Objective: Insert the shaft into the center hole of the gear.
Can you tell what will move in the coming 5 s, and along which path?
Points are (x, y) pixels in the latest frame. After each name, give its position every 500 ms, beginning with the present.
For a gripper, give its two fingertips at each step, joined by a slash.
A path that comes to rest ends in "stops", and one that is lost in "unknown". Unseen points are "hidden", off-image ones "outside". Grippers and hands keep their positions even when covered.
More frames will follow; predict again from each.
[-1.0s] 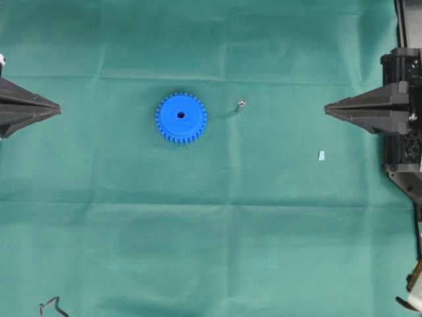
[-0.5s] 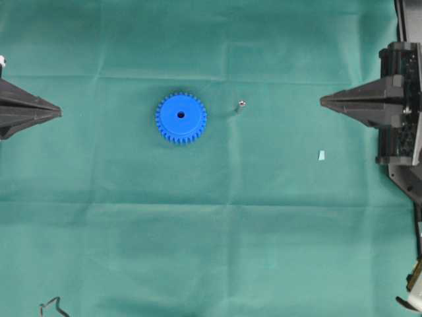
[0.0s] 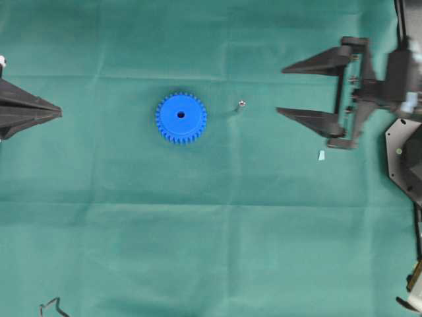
small metal shaft: (240, 107) (240, 107) (240, 107) (240, 107) (239, 104) (236, 97) (220, 93) (182, 98) (180, 101) (179, 105) (177, 106)
robot's right gripper: (282, 113)/(288, 65) (244, 108)/(253, 75) (237, 113)/(247, 83) (234, 108)/(240, 92) (235, 105)/(237, 99) (234, 97)/(236, 90) (219, 93)/(221, 86) (178, 98)/(180, 91) (175, 101)/(177, 95) (174, 106)/(176, 100) (172, 106)/(174, 100)

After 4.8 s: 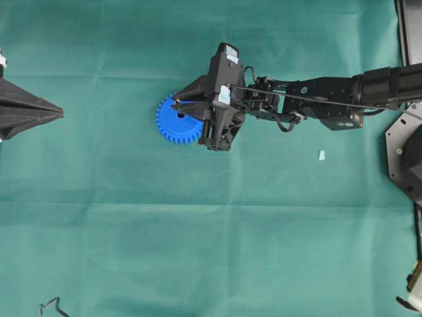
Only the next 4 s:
small metal shaft: (177, 105) (178, 106) (178, 108) (179, 110) (180, 112) stops
robot's right gripper: (172, 106)/(174, 100) (171, 104)/(173, 97) (172, 109)/(174, 102) (172, 110)/(174, 103) (172, 114)/(174, 107) (172, 118)/(174, 112) (169, 125)/(175, 104) (167, 124)/(177, 85) (200, 112)/(208, 68)

